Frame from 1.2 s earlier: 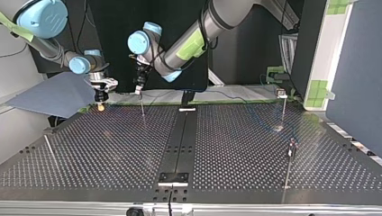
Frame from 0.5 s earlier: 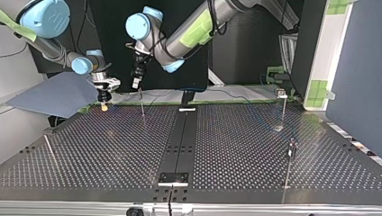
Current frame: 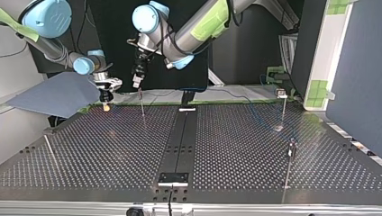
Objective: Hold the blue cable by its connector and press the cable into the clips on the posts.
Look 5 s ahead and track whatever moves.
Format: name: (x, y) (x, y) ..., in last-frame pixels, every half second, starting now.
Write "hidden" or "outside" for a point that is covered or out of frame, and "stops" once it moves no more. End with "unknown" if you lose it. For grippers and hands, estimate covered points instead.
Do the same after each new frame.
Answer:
blue cable with connector: (212, 90) (213, 89) (213, 88) (214, 88) (213, 88) (213, 89) (211, 90) (206, 92) (202, 94) stops
robot's left gripper: (136, 83) (139, 84) (145, 83) (156, 78) (168, 67) (177, 55) (194, 47) (205, 39) stops
robot's right gripper: (110, 107) (112, 107) (113, 107) (114, 107) (114, 108) (112, 108) (111, 108) (103, 113) (97, 122) stops

